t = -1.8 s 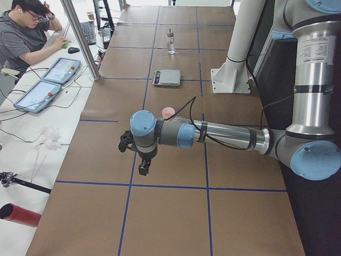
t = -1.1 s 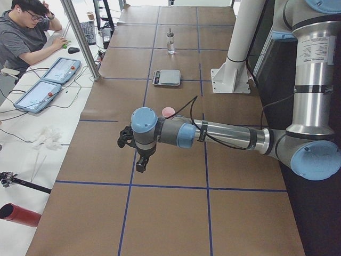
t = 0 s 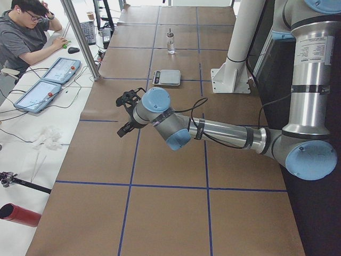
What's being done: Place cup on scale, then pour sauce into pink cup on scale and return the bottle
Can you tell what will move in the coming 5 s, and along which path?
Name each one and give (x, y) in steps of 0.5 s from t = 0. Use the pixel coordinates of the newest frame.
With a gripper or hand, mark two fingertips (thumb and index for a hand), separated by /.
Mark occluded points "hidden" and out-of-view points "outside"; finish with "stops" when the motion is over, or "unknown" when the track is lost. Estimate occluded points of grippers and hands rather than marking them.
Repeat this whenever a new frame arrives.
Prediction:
pink cup: hidden hidden (168, 115) (168, 115) (168, 115) (168, 103) (167, 89) (167, 77) (168, 74) (168, 71) (168, 71)
left gripper: (119, 136)/(121, 132) (138, 125)/(140, 122) (153, 118)/(154, 115) (161, 119)/(162, 116) (169, 120)/(170, 117) (169, 107)/(169, 103) (167, 91)/(168, 88) (167, 79)/(168, 76) (167, 75)/(168, 72) (168, 72)/(168, 69) (167, 73)/(168, 69)

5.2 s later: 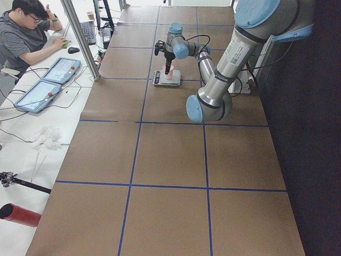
left gripper: (166, 74)/(168, 69) (143, 99)/(151, 91) (121, 124)/(135, 113) (120, 150)/(131, 143) (126, 177)/(131, 174) stops
right gripper: outside outside (165, 12)/(167, 11) (171, 21)/(171, 19) (178, 32)/(177, 29) (178, 39)/(177, 34) (178, 44)/(176, 39) (176, 47)/(175, 42) (174, 47)/(172, 42) (171, 47)/(170, 42) (168, 46)/(167, 41)
hand on the right: (45, 10)/(48, 5) (45, 9)/(48, 4) (45, 9)/(47, 3) (45, 8)/(47, 2) (44, 8)/(46, 2) (43, 7)/(44, 1) (41, 5)/(41, 1) (40, 5)/(40, 1) stops

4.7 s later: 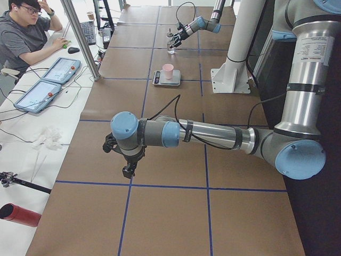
clear glass sauce bottle: (170, 43) (168, 41) (165, 40) (163, 42) (160, 45) (161, 47) (162, 50) stops
right gripper: (170, 47)/(169, 42) (167, 45)/(166, 41) (164, 45)/(163, 40) (162, 48)/(161, 40) (160, 51)/(160, 41) (160, 52)/(159, 42) stops

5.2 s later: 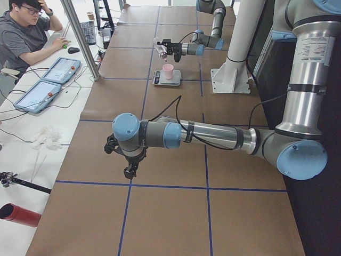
clear glass sauce bottle: (161, 50) (161, 50) (161, 50) (161, 50) (161, 49) (161, 49) (161, 47) (162, 44) (163, 40) stops
right gripper: (162, 53)/(157, 43) (162, 53)/(157, 43) (162, 53)/(157, 43) (162, 53)/(158, 43) (161, 53)/(159, 43) (160, 53)/(161, 43) (161, 50)/(160, 43) (161, 47)/(161, 41) (162, 45)/(162, 39) stops
hand on the right: (39, 4)/(37, 1) (41, 4)/(39, 0) (47, 20)/(48, 20) (53, 32)/(56, 35) (58, 30)/(61, 31) (62, 28)/(67, 26) (60, 23)/(63, 19) (57, 25)/(61, 22) (54, 32)/(62, 29) (54, 33)/(62, 31) (53, 32)/(61, 32)

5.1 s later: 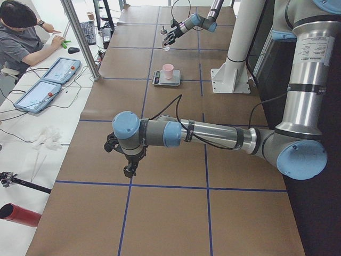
right gripper: (164, 45)/(164, 40) (164, 45)/(164, 40) (164, 45)/(164, 40) (164, 45)/(164, 41) (164, 46)/(164, 41) (165, 46)/(165, 41) (165, 46)/(165, 41) (166, 47)/(165, 41) (166, 47)/(166, 41) (170, 46)/(169, 39) (174, 44)/(173, 37)
hand on the right: (53, 32)/(61, 32) (52, 29)/(60, 28) (50, 27)/(56, 27) (49, 26)/(53, 27) (49, 28)/(53, 29) (49, 29)/(53, 31) (49, 30)/(53, 32) outside outside outside (53, 34)/(55, 36)

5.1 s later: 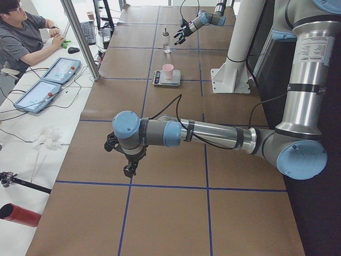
left gripper: (128, 178)/(133, 174) (128, 177)/(133, 174) (128, 177)/(133, 174) (128, 177)/(133, 174) (128, 177)/(133, 174) (128, 177)/(133, 174) (128, 178)/(133, 174) (128, 178)/(133, 175) (128, 178)/(133, 175) (129, 180)/(134, 177) (132, 184)/(138, 181)
right gripper: (175, 44)/(174, 37) (172, 39)/(171, 31) (170, 33)/(168, 26) (168, 23)/(165, 16) (167, 9)/(164, 3) outside outside outside outside outside outside
hand on the left: (60, 35)/(64, 38) (59, 34)/(64, 36) (59, 33)/(63, 35) (59, 33)/(62, 34) (59, 33)/(62, 34) (59, 33)/(62, 34) (59, 33)/(62, 34) (59, 33)/(62, 34) (59, 33)/(62, 34) (51, 39)/(55, 41) (35, 53)/(38, 56)

